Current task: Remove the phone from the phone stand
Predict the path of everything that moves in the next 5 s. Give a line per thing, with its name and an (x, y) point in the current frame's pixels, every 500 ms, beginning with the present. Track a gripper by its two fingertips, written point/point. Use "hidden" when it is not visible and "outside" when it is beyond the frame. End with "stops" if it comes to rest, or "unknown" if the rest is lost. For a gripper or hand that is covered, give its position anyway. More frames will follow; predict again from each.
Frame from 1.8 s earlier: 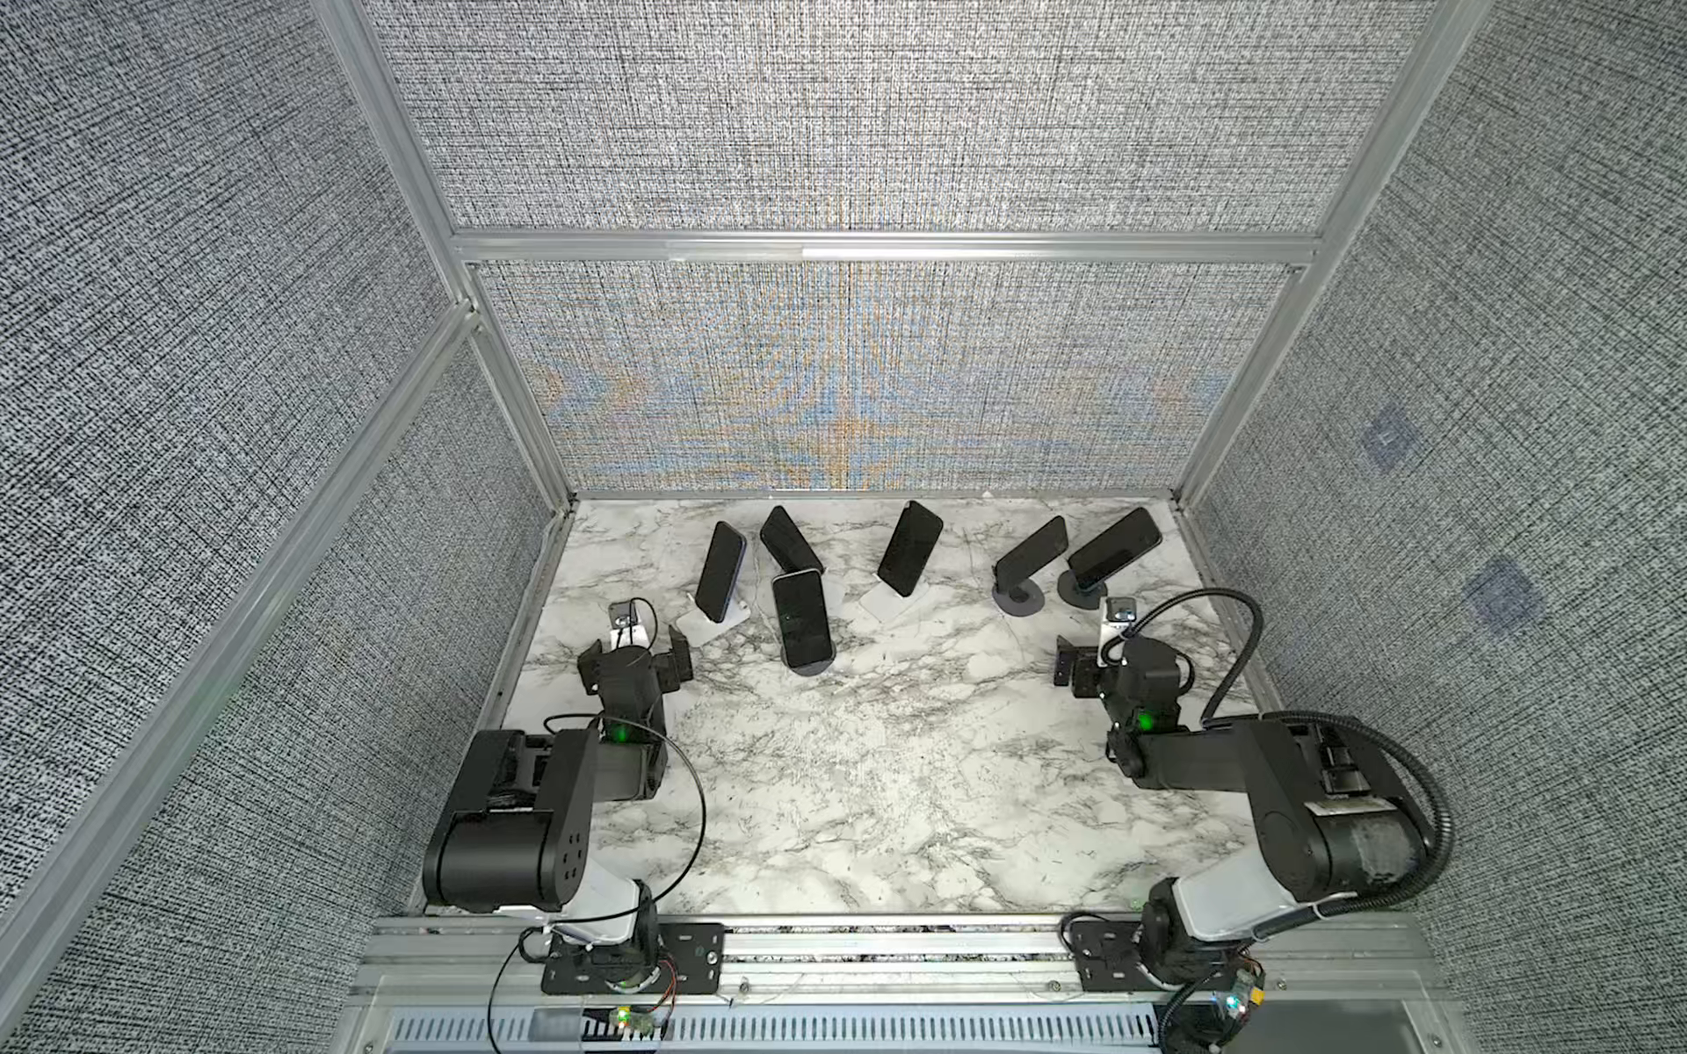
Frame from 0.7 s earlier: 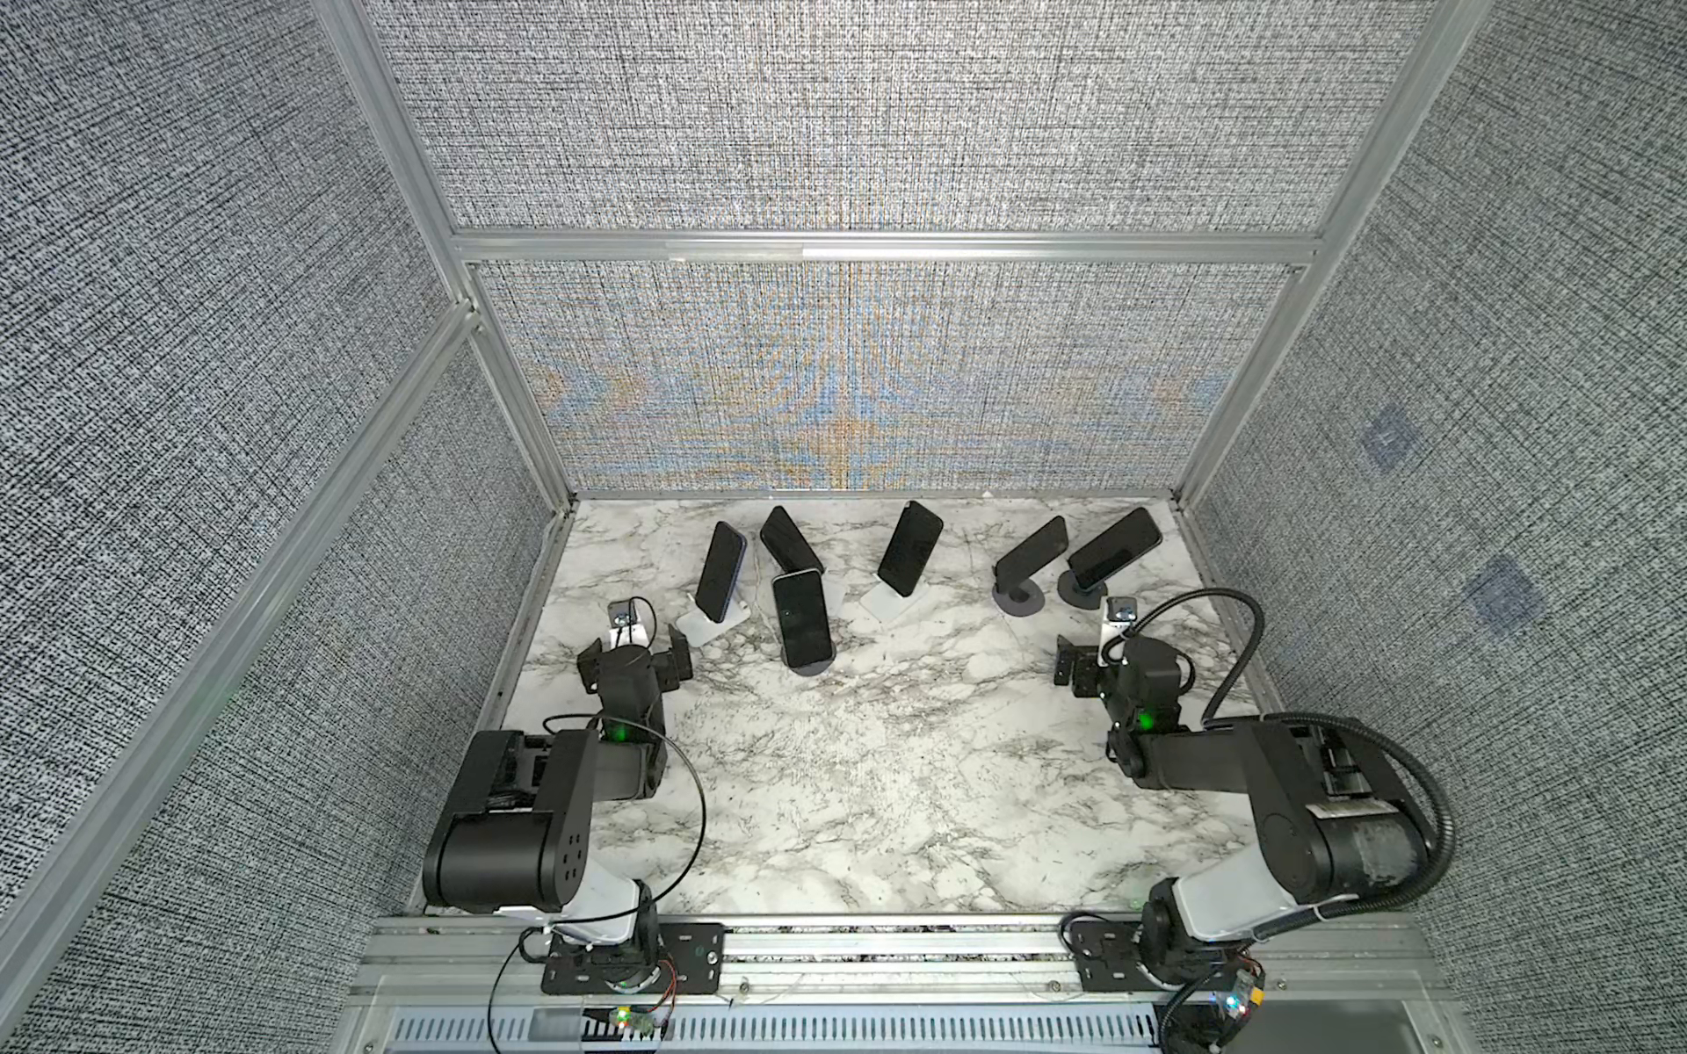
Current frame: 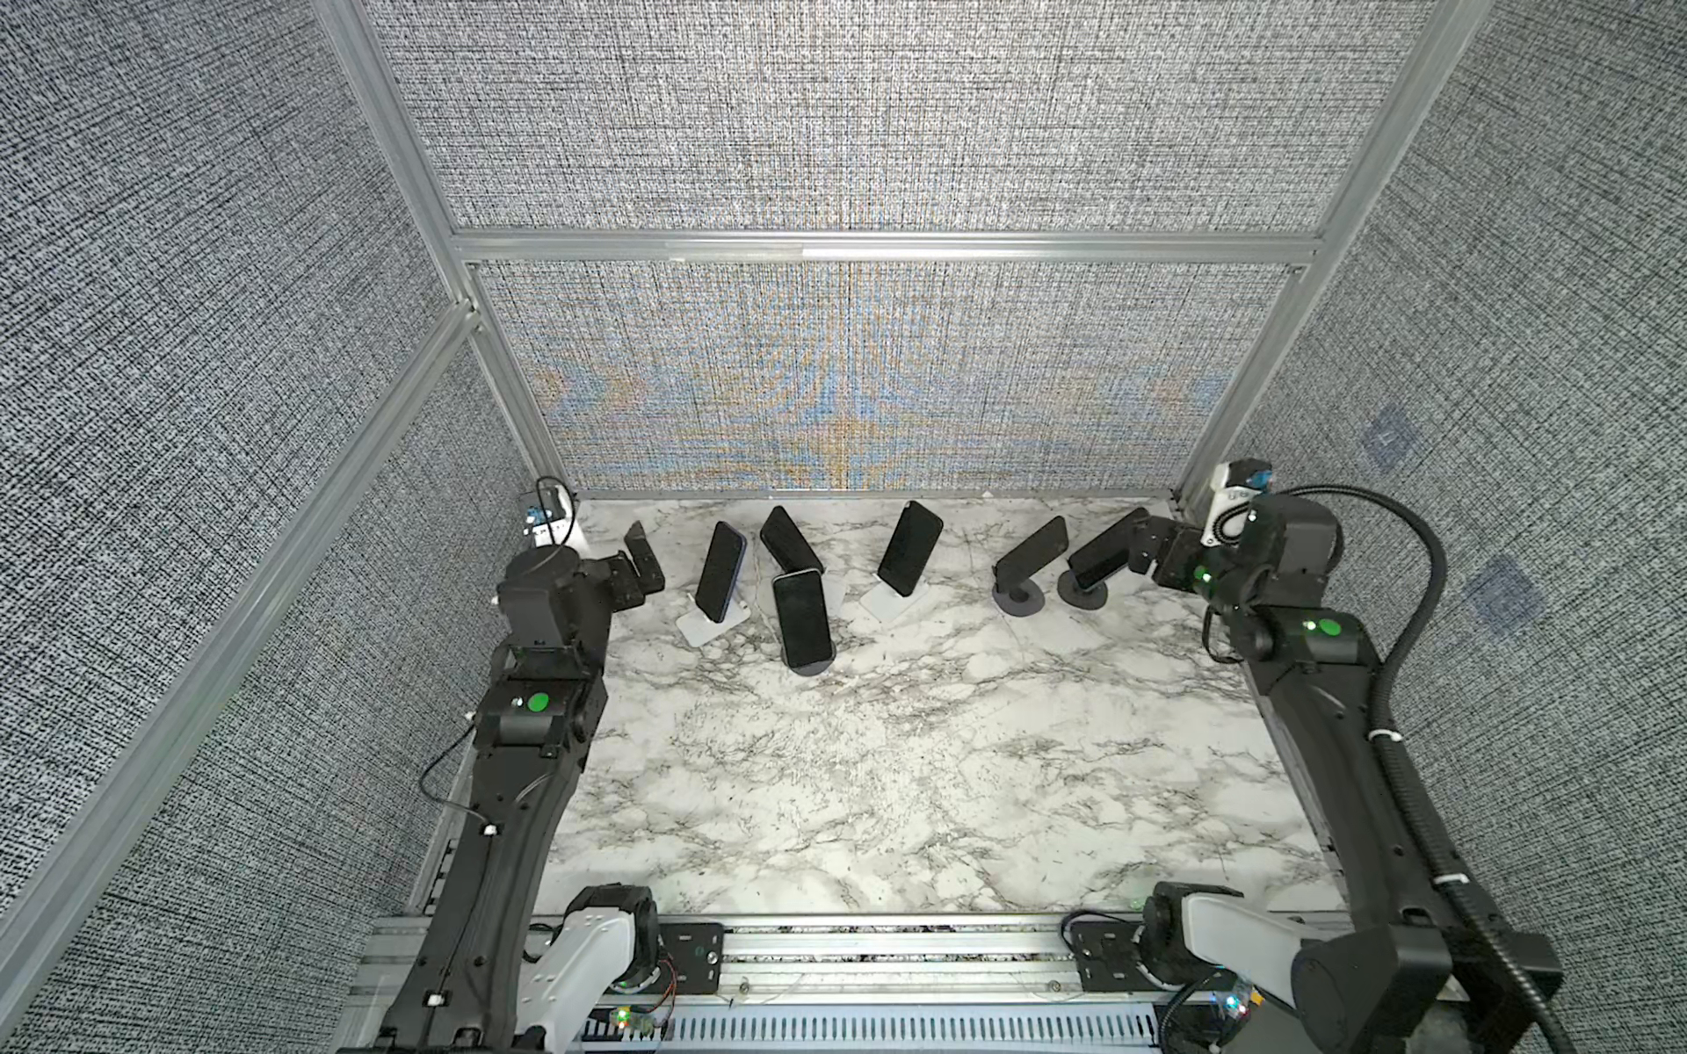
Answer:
robot's left gripper: (560, 549)/(640, 528) (652, 564)/(719, 559) (659, 580)/(722, 576) (653, 582)/(717, 577) (646, 581)/(710, 575) stops
robot's right gripper: (1134, 530)/(1201, 546) (1146, 551)/(1197, 574) (1139, 559)/(1170, 579) (1133, 542)/(1157, 561) (1123, 525)/(1144, 541) (1123, 515)/(1144, 529) (1120, 520)/(1135, 530) (1125, 526)/(1130, 529) (1128, 525)/(1131, 527) (1133, 522)/(1136, 523) (1145, 504)/(1148, 506)

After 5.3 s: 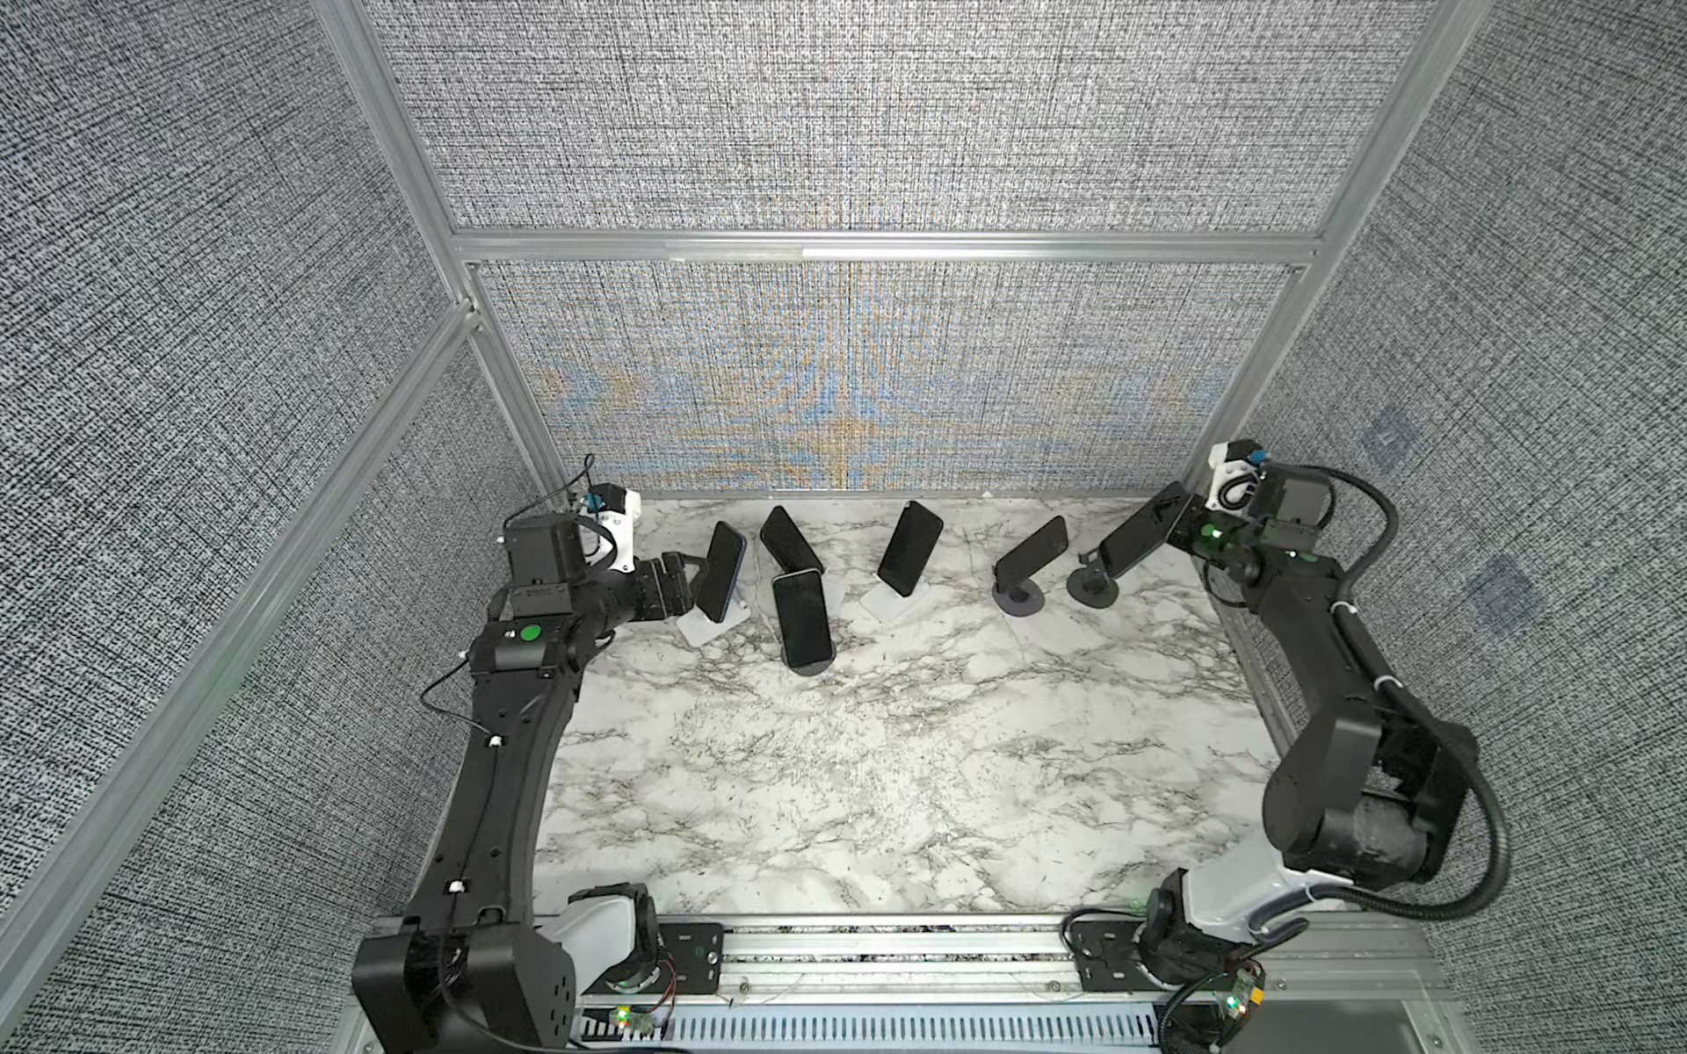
black smartphone: (1144, 530) (1115, 589) (1044, 657) (1009, 666) (998, 657) (994, 661) (993, 661) (987, 659) (968, 657) (894, 681) (746, 733)
robot's left gripper: (656, 569)/(705, 565) (776, 581)/(828, 606) (925, 625)/(969, 672) (966, 639)/(1008, 682) (970, 639)/(1015, 680) (972, 643)/(1016, 683) (981, 653)/(1009, 679) (973, 651)/(1007, 678) (960, 645)/(996, 668) (879, 668)/(922, 685) (717, 751)/(767, 748)
robot's right gripper: (1150, 504)/(1153, 506) (1122, 553)/(1125, 555) (1036, 630)/(1040, 632) (1004, 635)/(1007, 636) (989, 634)/(993, 636) (986, 634)/(990, 635) (986, 634)/(989, 635) (980, 634)/(999, 642) (997, 638)/(1027, 649) (1032, 640)/(1067, 651) (1032, 637)/(1067, 648)

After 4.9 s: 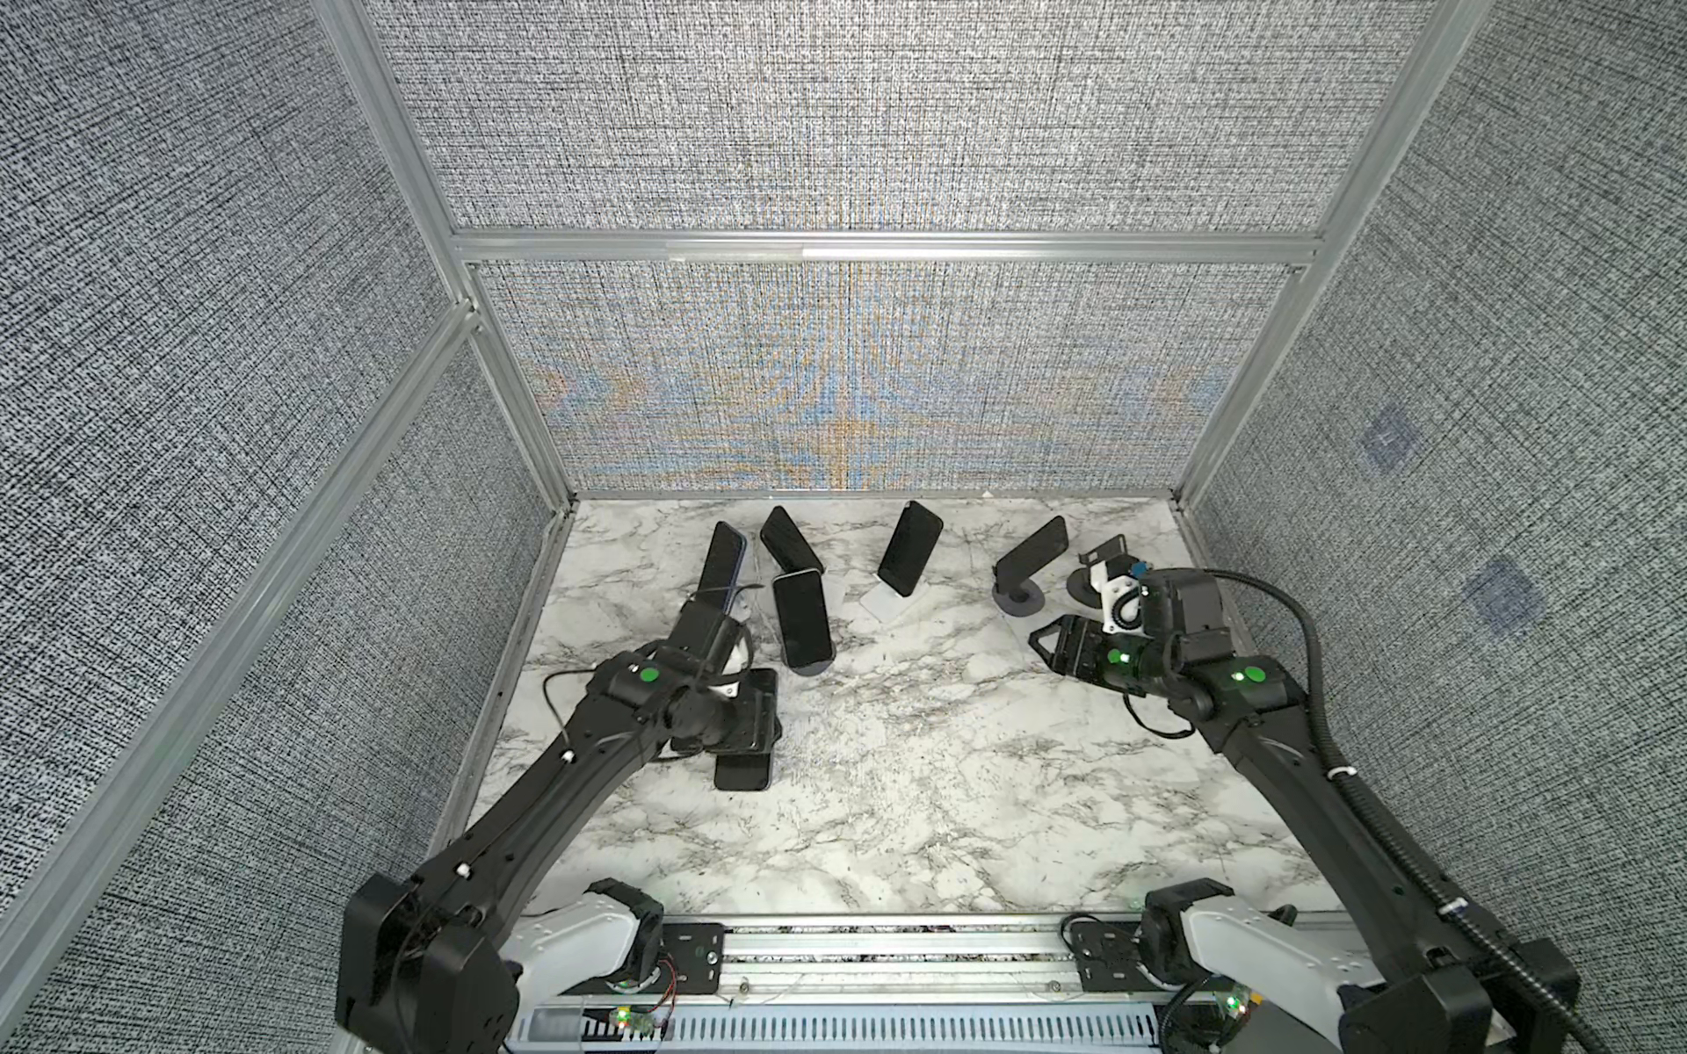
robot's left gripper: (727, 736)/(777, 734) (711, 752)/(761, 748) (717, 763)/(765, 760) (723, 764)/(770, 763) (723, 764)/(771, 763) (722, 763)/(780, 762) (733, 741)/(797, 740) (728, 699)/(799, 702) (748, 672)/(816, 679) (758, 677)/(823, 684) (763, 677)/(828, 683)
robot's right gripper: (1032, 638)/(1066, 649) (1036, 630)/(1069, 640) (1043, 626)/(1076, 637) (1049, 624)/(1082, 635) (1051, 624)/(1083, 635) (1051, 625)/(1084, 637) (1061, 631)/(1094, 644) (1062, 616)/(1092, 633) (1034, 594)/(1063, 610) (1020, 573)/(1052, 590) (1021, 558)/(1053, 576)

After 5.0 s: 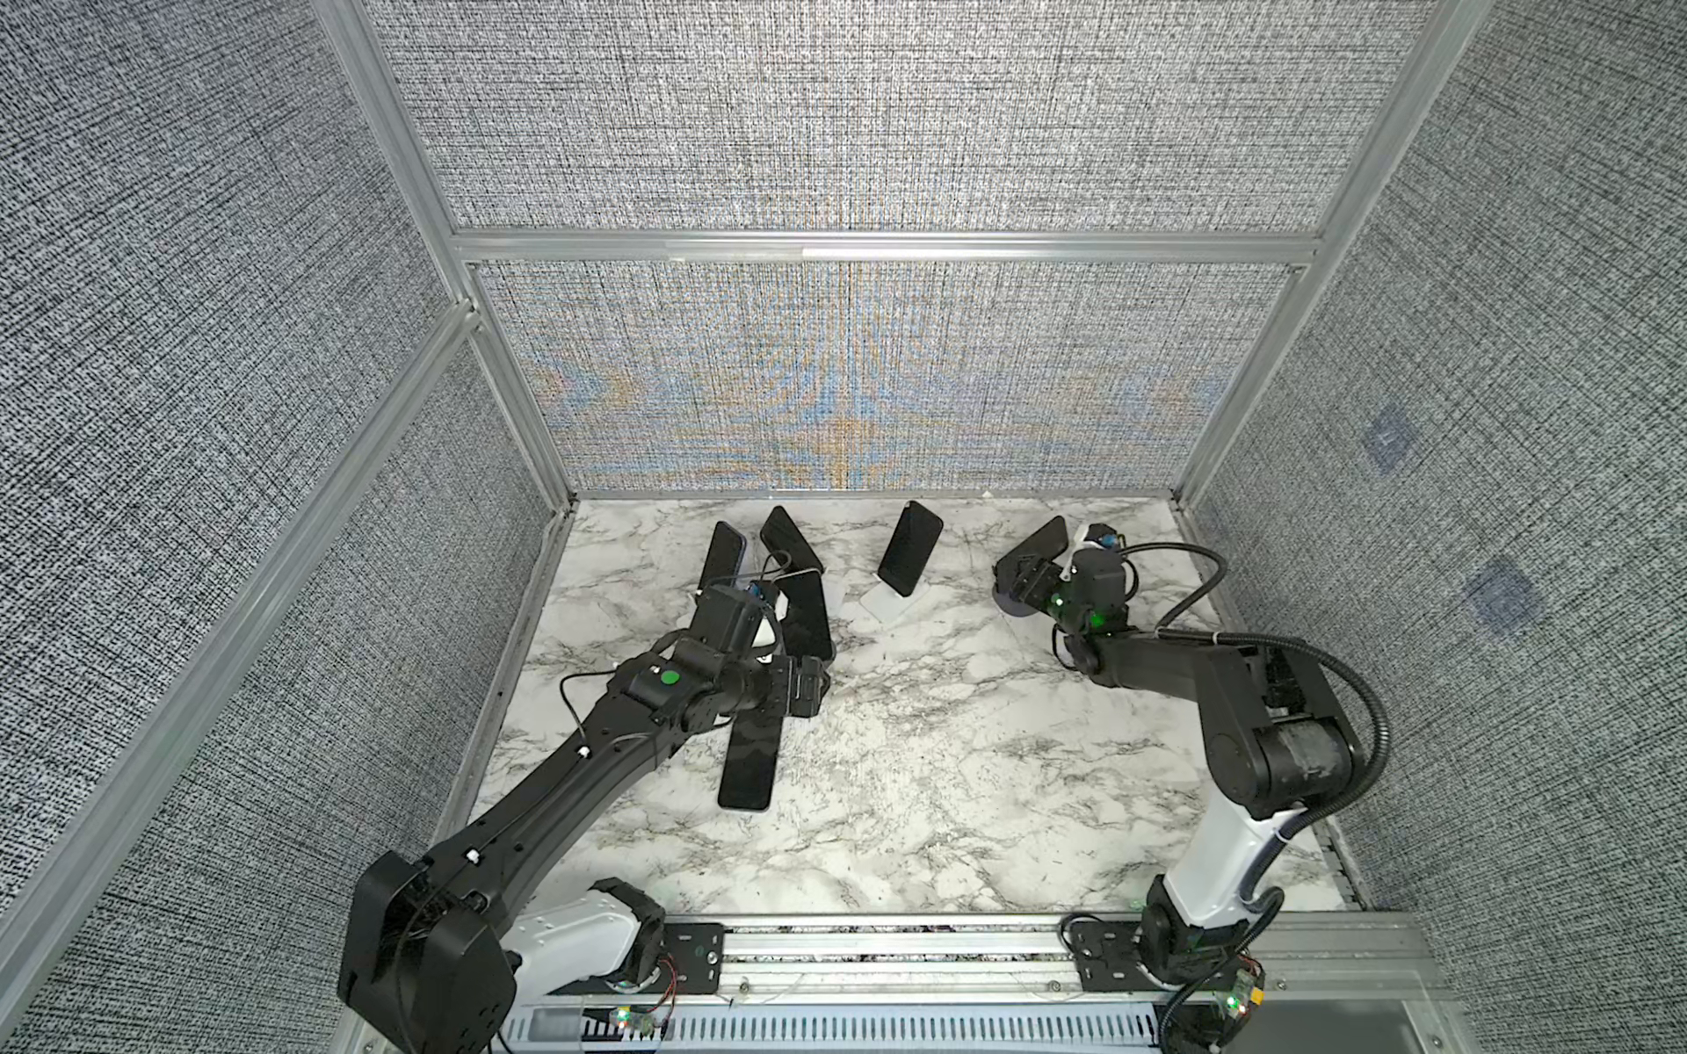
black smartphone: (1031, 553) (1031, 553) (1031, 551) (1031, 551) (1036, 551) (1039, 551) (1047, 555) (1051, 572) (1027, 629) (1006, 656) (995, 654)
robot's left gripper: (762, 677)/(827, 683) (771, 676)/(835, 682) (776, 676)/(839, 683) (778, 675)/(840, 682) (777, 676)/(840, 682) (774, 661)/(837, 671) (772, 658)/(835, 671) (826, 652)/(885, 691) (919, 637)/(974, 680) (955, 647)/(1012, 681) (960, 651)/(1016, 684)
robot's right gripper: (1020, 559)/(1052, 577) (1023, 548)/(1052, 564) (1028, 534)/(1047, 544) (1034, 540)/(1041, 543) (1037, 540)/(1040, 541) (1038, 538)/(1041, 540) (1046, 524)/(1049, 525) (1049, 557)/(1053, 558) (1012, 622)/(1015, 623) (993, 641)/(996, 643) (978, 641)/(981, 643)

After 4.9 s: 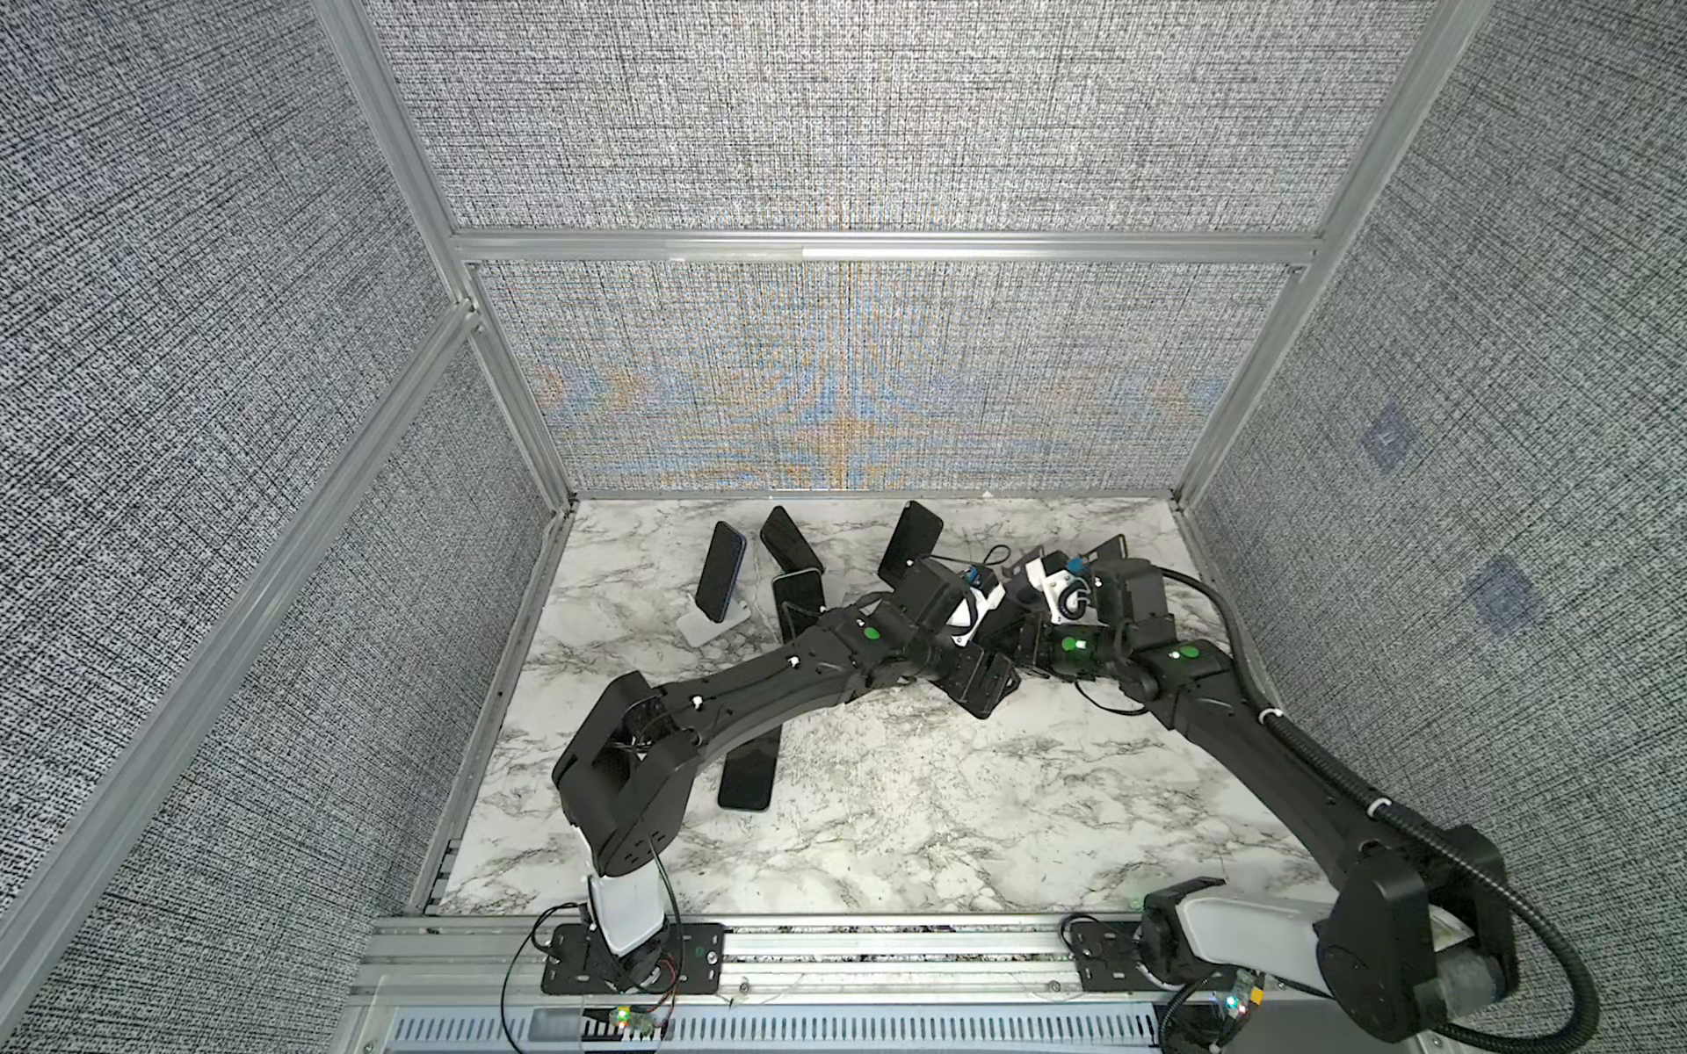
black smartphone: (996, 653) (983, 659) (973, 659) (954, 664) (881, 702) (837, 735) (822, 751) stops
robot's left gripper: (960, 651)/(1017, 683) (962, 660)/(1002, 684) (951, 660)/(994, 683) (935, 665)/(979, 686) (865, 689)/(915, 704) (810, 748)/(861, 756) (796, 762)/(845, 768) (794, 766)/(843, 769) (792, 766)/(844, 769) (792, 757)/(850, 761) (726, 754)/(785, 741)
robot's right gripper: (980, 641)/(983, 642) (967, 642)/(970, 643) (963, 641)/(972, 644) (975, 637)/(996, 645) (1000, 652)/(1023, 659) (1010, 646)/(1033, 654) (1012, 653)/(1035, 662) (1008, 656)/(1032, 665) (1008, 658)/(1032, 667) (995, 673)/(1017, 679) (914, 728)/(930, 729)

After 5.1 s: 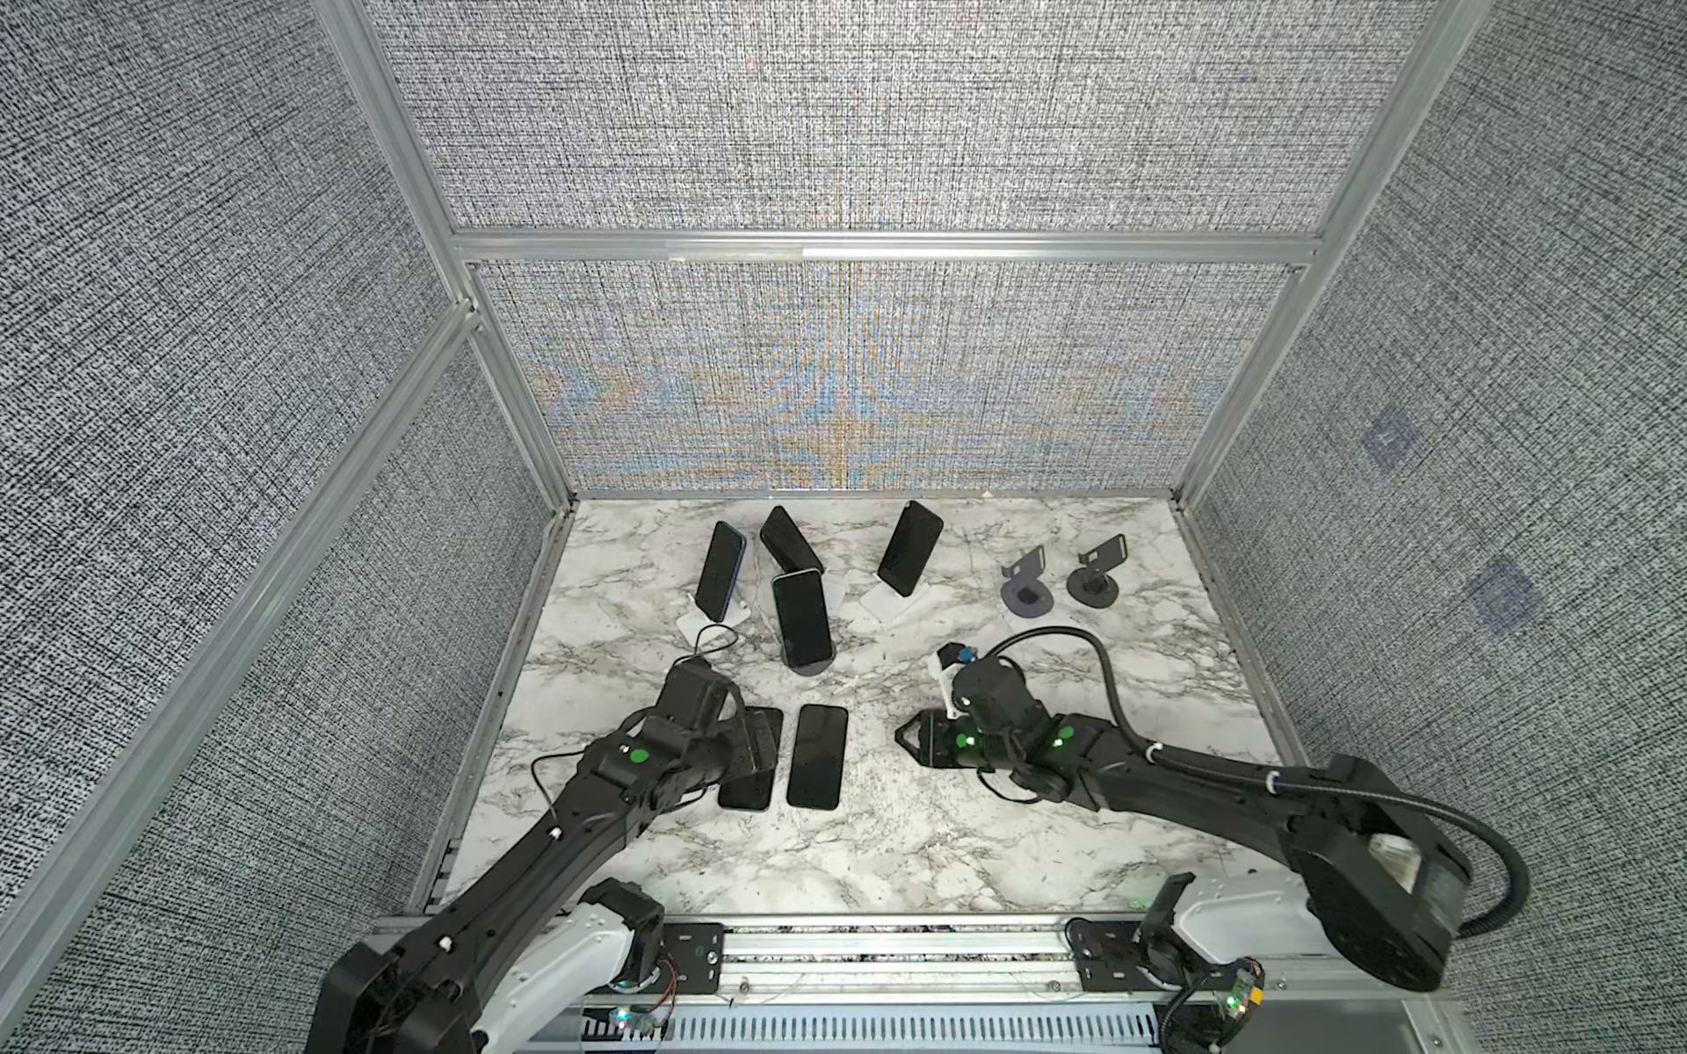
robot's left gripper: (718, 757)/(775, 739) (716, 764)/(769, 740) (717, 765)/(769, 740) (716, 770)/(768, 745) (725, 766)/(775, 741) (711, 751)/(765, 726) (710, 672)/(776, 660) (808, 551)/(874, 568) (861, 511)/(915, 534) (876, 519)/(922, 547) (891, 527)/(933, 556)
robot's right gripper: (896, 736)/(912, 736) (840, 746)/(855, 746) (820, 749)/(832, 750) (814, 754)/(827, 754) (810, 758)/(824, 759) (825, 739)/(847, 742) (904, 693)/(928, 697) (963, 698)/(990, 701) (976, 706)/(1002, 712) (1005, 706)/(1035, 716) (1015, 714)/(1044, 726)

